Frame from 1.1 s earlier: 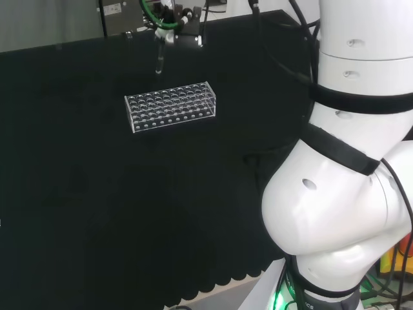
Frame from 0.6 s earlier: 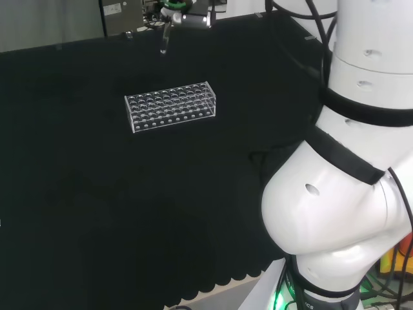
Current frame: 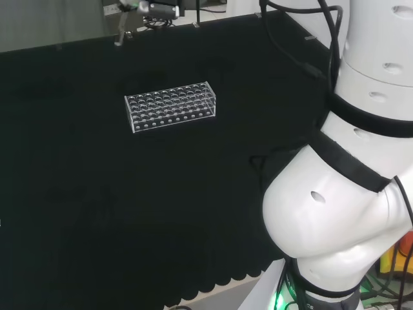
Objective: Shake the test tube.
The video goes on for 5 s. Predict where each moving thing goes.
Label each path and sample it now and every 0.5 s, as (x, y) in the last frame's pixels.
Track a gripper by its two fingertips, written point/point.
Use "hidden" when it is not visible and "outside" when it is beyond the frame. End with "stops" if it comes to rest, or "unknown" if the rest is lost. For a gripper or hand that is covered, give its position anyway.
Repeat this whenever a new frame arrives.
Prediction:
clear test tube: (122, 28) (146, 30) (202, 30) (241, 30) (211, 32) (166, 36) (133, 37) (182, 36) (227, 32) (205, 35) (187, 37)
robot gripper: (121, 10)/(128, 12) (144, 11)/(152, 14) (199, 13)/(206, 15) (238, 14)/(245, 16) (208, 15)/(216, 17) (162, 18)/(170, 20) (129, 18)/(137, 20) (178, 18)/(186, 20) (223, 15)/(231, 17) (202, 17)/(210, 19) (185, 19)/(193, 21)

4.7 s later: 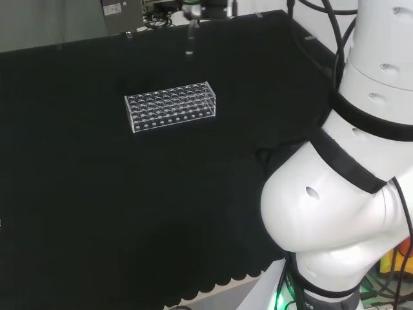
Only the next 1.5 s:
clear test tube: (191, 37) (186, 38) (181, 38) (177, 39)
robot gripper: (188, 19)/(196, 21) (183, 19)/(191, 21) (178, 20)/(186, 22) (175, 20)/(183, 22)

